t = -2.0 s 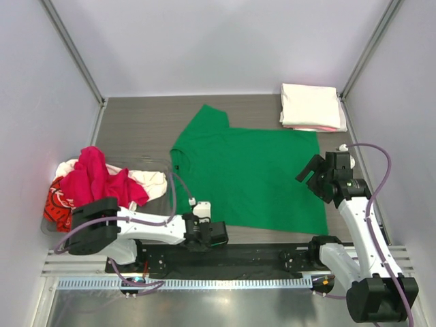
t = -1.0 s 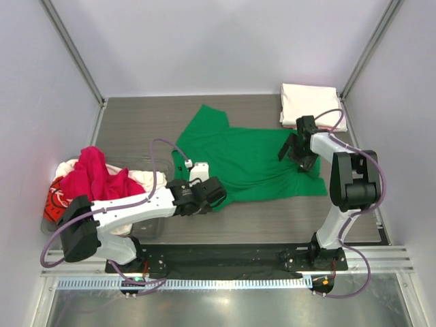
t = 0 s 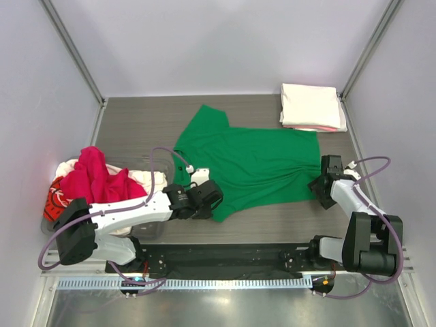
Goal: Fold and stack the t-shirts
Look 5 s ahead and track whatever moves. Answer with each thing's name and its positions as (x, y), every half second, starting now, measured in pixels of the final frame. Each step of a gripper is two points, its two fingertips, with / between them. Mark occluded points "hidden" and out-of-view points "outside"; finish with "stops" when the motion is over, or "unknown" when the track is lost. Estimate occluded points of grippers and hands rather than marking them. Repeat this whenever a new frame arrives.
robot's left gripper: (207, 212)/(207, 212) (206, 214)/(207, 214) (204, 217)/(204, 217) (192, 223)/(193, 223) (196, 186)/(197, 186) (189, 164)/(190, 164) (196, 149)/(198, 149) (177, 151)/(196, 151) (173, 187)/(190, 184) (160, 185)/(178, 180) (121, 179)/(137, 161)
robot's right gripper: (313, 192)/(322, 204) (315, 191)/(316, 192) (310, 194)/(310, 194) (313, 202)/(313, 202) (317, 181)/(317, 181) (315, 166)/(315, 166) (311, 159)/(314, 162) (314, 153)/(327, 167) (306, 181)/(316, 195) (319, 187)/(322, 193) (318, 183)/(326, 198)

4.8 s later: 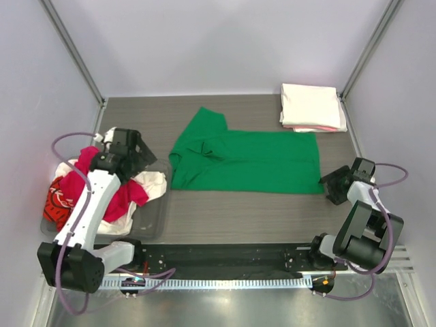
green t-shirt: (242, 157) (242, 157) (242, 157) (242, 157) (242, 157) (242, 157) (242, 157) (242, 157) (242, 157) (246, 165) (246, 185)
clear plastic bin of red and white shirts: (105, 196) (110, 188) (115, 180) (106, 171) stops
robot's left gripper: (131, 177)/(152, 161) (121, 167)/(137, 151) (148, 164)/(149, 163) (145, 179)/(146, 179) (117, 168)/(140, 170) (157, 169)/(178, 168) (168, 189)/(182, 183) (170, 183)/(176, 180) (173, 180)/(173, 180) (170, 182)/(170, 181) (170, 211)/(176, 206)
robot's right gripper: (320, 182)/(328, 196) (312, 187)/(320, 201) (309, 187)/(316, 202) (308, 187)/(315, 201) (307, 186)/(314, 200) (312, 185)/(319, 200) (313, 190)/(320, 204) (315, 190)/(319, 197) (317, 188)/(317, 188) (333, 187)/(333, 188) (332, 190)/(337, 206)

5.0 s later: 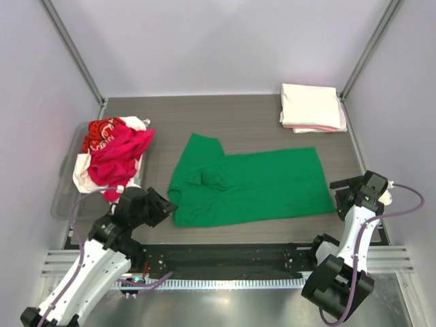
green t-shirt: (246, 185) (246, 185) (246, 185) (246, 185) (246, 186) (246, 187) (247, 187) (247, 187) (247, 187) (251, 190) (252, 196)
robot's left gripper: (169, 213)/(176, 206) (164, 185)/(179, 178) (180, 137)/(192, 134) (192, 136)/(198, 135) (194, 141)/(194, 141) (190, 137)/(190, 137) (191, 141)/(191, 141) (188, 140)/(188, 140) (189, 144)/(190, 144) (190, 162)/(190, 162) (188, 194)/(188, 194)
robot's right gripper: (332, 188)/(337, 208) (330, 173)/(338, 194) (304, 166)/(318, 183) (303, 169)/(318, 185) (308, 160)/(324, 175) (315, 142)/(327, 154) (310, 142)/(319, 150) (313, 147)/(313, 147) (316, 143)/(316, 143) (316, 153)/(316, 153) (324, 160)/(324, 160)

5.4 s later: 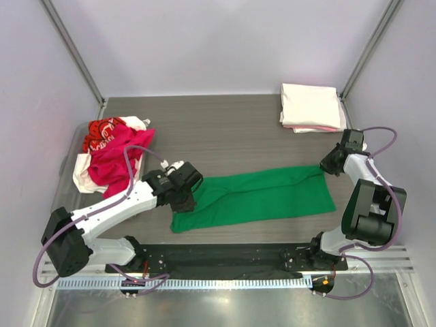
green t-shirt: (252, 198) (252, 198) (252, 198) (242, 192) (235, 187) (234, 187) (234, 187) (232, 175) (230, 162) stops
robot's left gripper: (189, 210)/(191, 209) (180, 214)/(195, 211) (186, 204)/(199, 202) (189, 176)/(200, 172) (200, 133)/(219, 133) (155, 131)/(182, 128) (138, 182)/(163, 178) (140, 180)/(164, 177) (140, 180)/(164, 176) (164, 197)/(183, 191) (181, 214)/(198, 208)
robot's right gripper: (322, 167)/(323, 168) (318, 155)/(331, 170) (288, 173)/(303, 183) (270, 186)/(285, 195) (222, 217)/(240, 222) (220, 146)/(236, 150) (200, 139)/(208, 141) (212, 118)/(220, 122) (212, 108)/(224, 114) (228, 158)/(247, 160) (250, 212)/(264, 217)

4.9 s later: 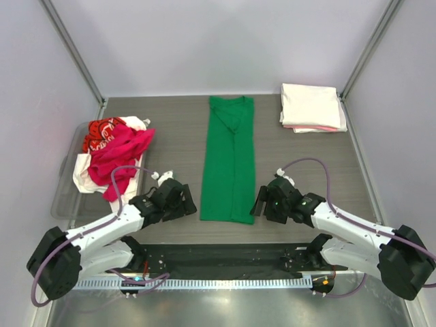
green t-shirt: (230, 161) (230, 161) (230, 161) (230, 164) (230, 161) (229, 149) (228, 146) stops
robot's left gripper: (177, 213)/(195, 208) (190, 212)/(205, 206) (198, 216)/(204, 214) (202, 218)/(202, 218) (205, 218)/(205, 218) (199, 175)/(199, 175) (201, 157)/(201, 157) (205, 153)/(205, 153) (197, 147)/(210, 143) (187, 176)/(200, 171) (192, 187)/(203, 182)
robot's right gripper: (251, 213)/(267, 218) (246, 218)/(252, 220) (249, 220)/(250, 221) (251, 222)/(251, 223) (256, 216)/(256, 216) (257, 175)/(258, 175) (256, 159)/(256, 159) (255, 154)/(255, 154) (246, 144)/(260, 147) (249, 167)/(263, 171) (248, 183)/(257, 187)

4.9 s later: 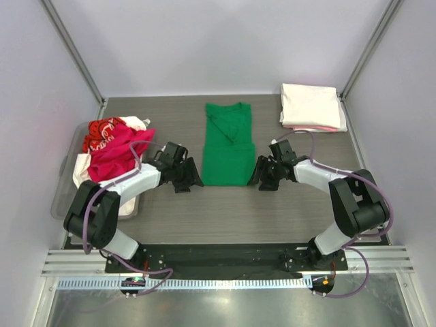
green t-shirt: (229, 145) (229, 145) (229, 145) (229, 150) (227, 167) (226, 175) (227, 174) (226, 173) (225, 169) (225, 167) (225, 164)
robot's left gripper: (191, 190)/(202, 184) (196, 185)/(206, 179) (201, 184)/(209, 180) (206, 185)/(206, 185) (213, 197)/(213, 197) (201, 199)/(201, 199) (195, 176)/(195, 176) (195, 162)/(195, 162) (195, 150)/(195, 150) (186, 144)/(197, 139) (204, 170)/(213, 166)
robot's right gripper: (249, 184)/(259, 188) (250, 183)/(253, 184) (251, 184)/(252, 184) (251, 185)/(252, 185) (259, 190)/(259, 190) (263, 189)/(264, 190) (256, 168)/(256, 168) (252, 154)/(253, 154) (247, 144)/(247, 145) (240, 131)/(252, 135) (244, 165)/(247, 166)

